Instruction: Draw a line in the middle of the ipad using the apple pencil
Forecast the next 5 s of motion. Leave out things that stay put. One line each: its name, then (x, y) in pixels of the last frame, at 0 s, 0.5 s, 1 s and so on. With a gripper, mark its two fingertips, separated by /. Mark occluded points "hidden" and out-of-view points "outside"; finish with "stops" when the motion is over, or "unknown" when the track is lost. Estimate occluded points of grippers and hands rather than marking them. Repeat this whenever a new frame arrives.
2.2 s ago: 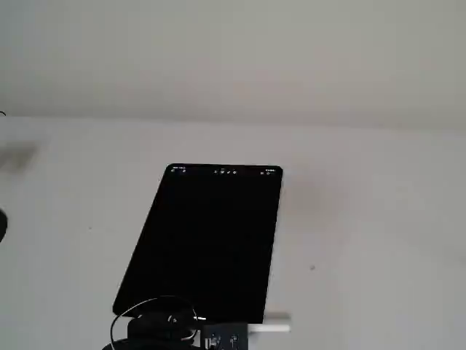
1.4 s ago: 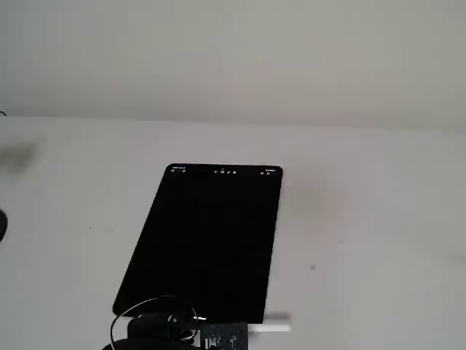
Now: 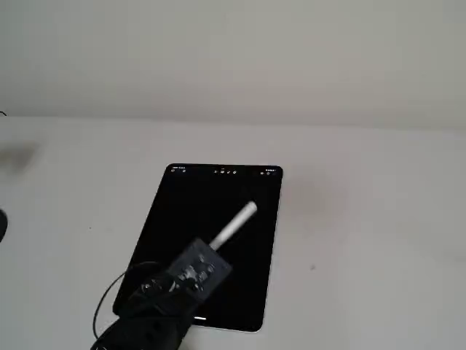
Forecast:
white Apple Pencil: (221, 240) (200, 198) (204, 181) (206, 168) (202, 165) (204, 169) (204, 171) (203, 174) (200, 184) (196, 196) (195, 184)
black robot gripper: (206, 246)/(215, 254) (191, 216)/(202, 219) (197, 204)/(209, 206) (203, 198)/(214, 198) (200, 192)/(211, 192) (201, 195)/(212, 195) (202, 198)/(213, 196) (201, 200)/(212, 199) (199, 209)/(210, 207) (195, 219)/(207, 218) (194, 209)/(206, 207)

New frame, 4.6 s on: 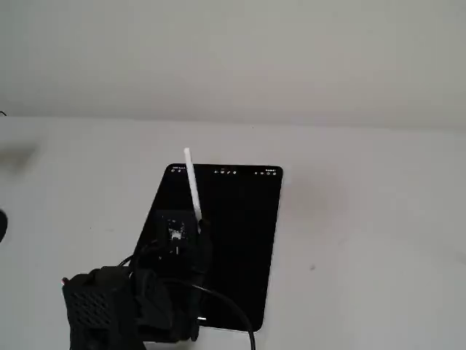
white Apple Pencil: (195, 198) (195, 180) (194, 162) (199, 167) (192, 179) (188, 190) (187, 200) (186, 210) (190, 215) (199, 214) (197, 216)
black robot gripper: (194, 222)/(206, 220) (194, 206)/(206, 204) (194, 190)/(206, 187) (199, 191)/(210, 188) (193, 201)/(205, 197) (190, 210)/(201, 207) (188, 219)/(200, 216) (187, 229)/(199, 225) (185, 236)/(200, 234) (182, 241)/(204, 241) (173, 226)/(195, 234)

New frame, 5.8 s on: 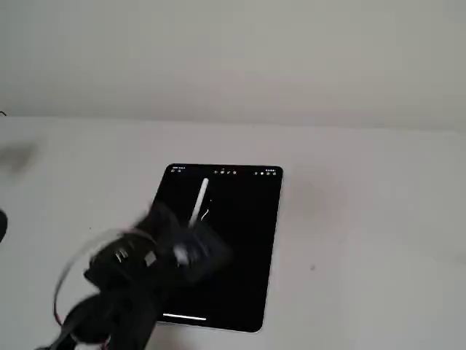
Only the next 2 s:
black robot gripper: (157, 203)/(182, 223) (179, 275)/(188, 289) (183, 301)/(191, 314) stops

